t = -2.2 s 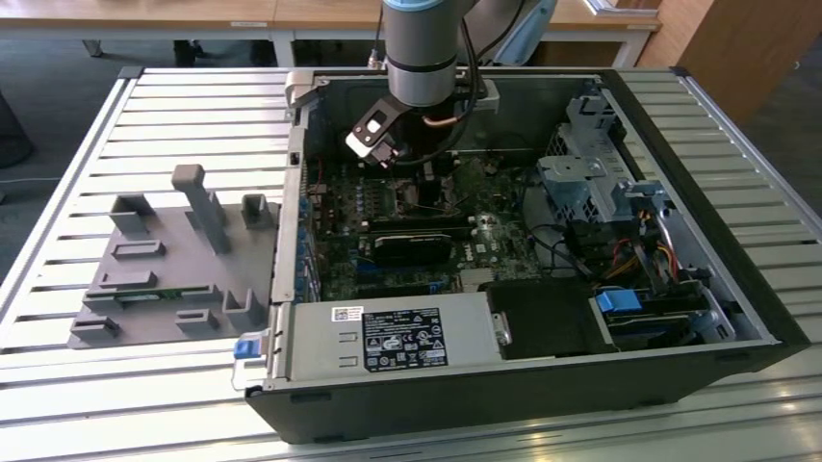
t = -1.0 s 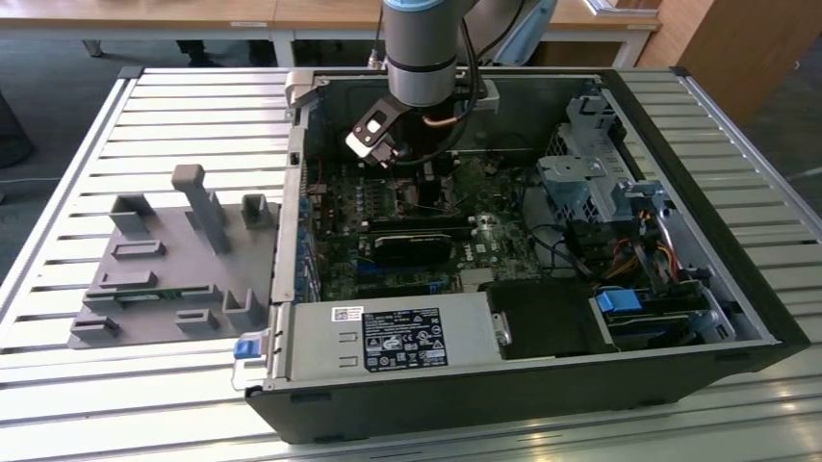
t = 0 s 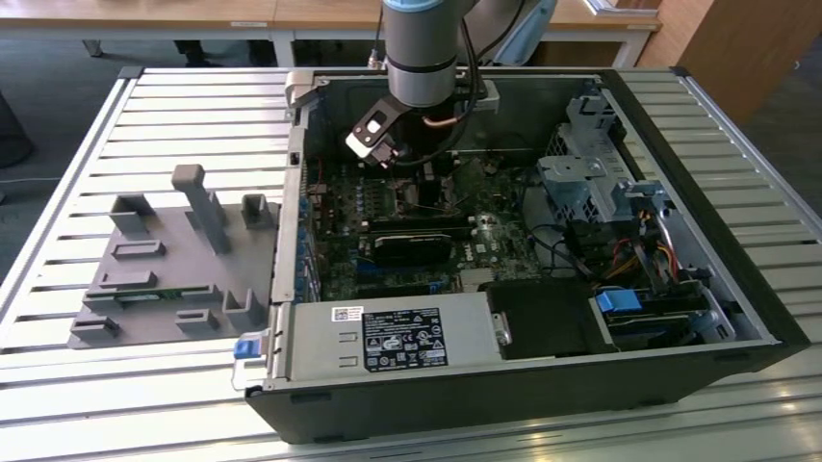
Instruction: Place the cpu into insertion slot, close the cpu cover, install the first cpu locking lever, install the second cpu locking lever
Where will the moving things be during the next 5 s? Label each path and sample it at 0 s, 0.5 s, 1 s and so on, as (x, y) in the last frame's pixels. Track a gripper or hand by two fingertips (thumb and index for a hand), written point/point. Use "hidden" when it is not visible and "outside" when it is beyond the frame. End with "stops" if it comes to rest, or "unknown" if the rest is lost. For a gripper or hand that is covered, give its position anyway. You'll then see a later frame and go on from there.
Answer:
gripper: (431, 232)/(425, 206) (431, 228)/(425, 201) (431, 222)/(426, 196) (432, 217)/(429, 203) (431, 212)/(430, 208) (431, 210)/(431, 209) (431, 209)/(431, 209) (431, 209)/(431, 209) (431, 207)/(431, 207) (431, 204)/(431, 203) (432, 198)/(431, 198)

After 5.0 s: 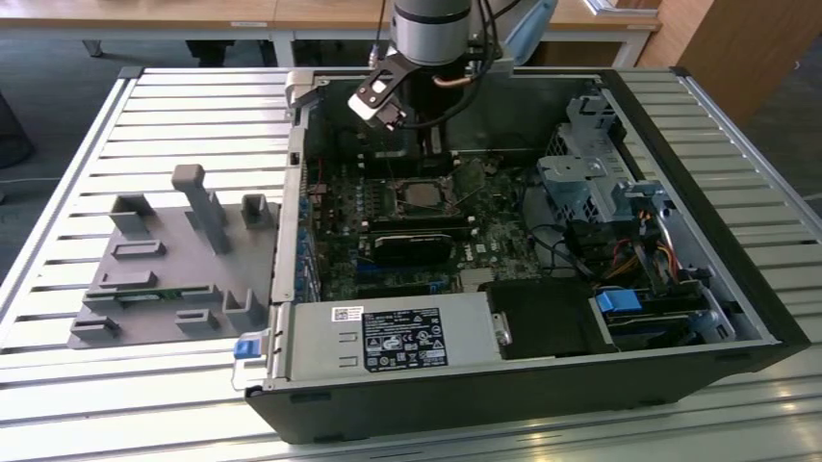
gripper: (432, 198)/(431, 198) (432, 189)/(432, 189) (433, 182)/(433, 182) (433, 185)/(433, 184) (435, 190)/(435, 189) (443, 189)/(443, 189) (453, 188)/(453, 188) (457, 186)/(457, 185) (462, 186)/(461, 186) (470, 186)/(470, 186) (474, 186)/(474, 186)

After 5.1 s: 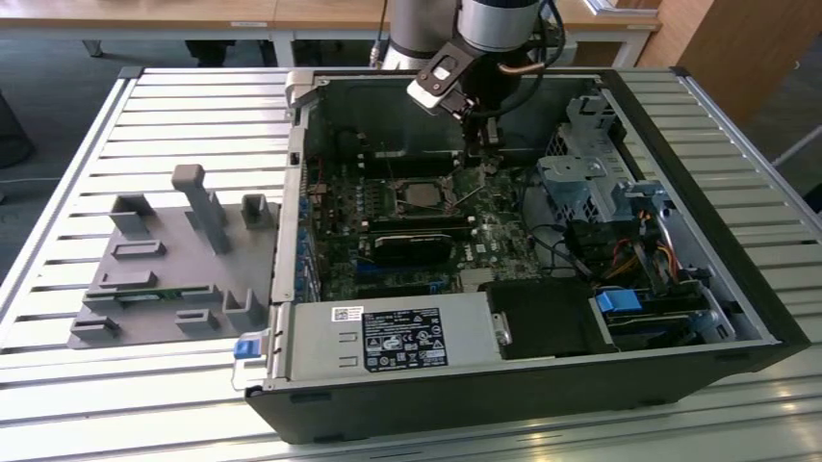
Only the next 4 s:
human hand: outside outside outside (790, 62)/(774, 68) (766, 70)/(765, 81) (751, 72)/(757, 84) (743, 73)/(752, 84) (752, 73)/(762, 86) (789, 71)/(794, 86)
gripper: (475, 186)/(475, 186) (478, 186)/(478, 185) (483, 185)/(483, 185) (488, 184)/(488, 184) (494, 184)/(494, 184) (499, 183)/(499, 183) stops

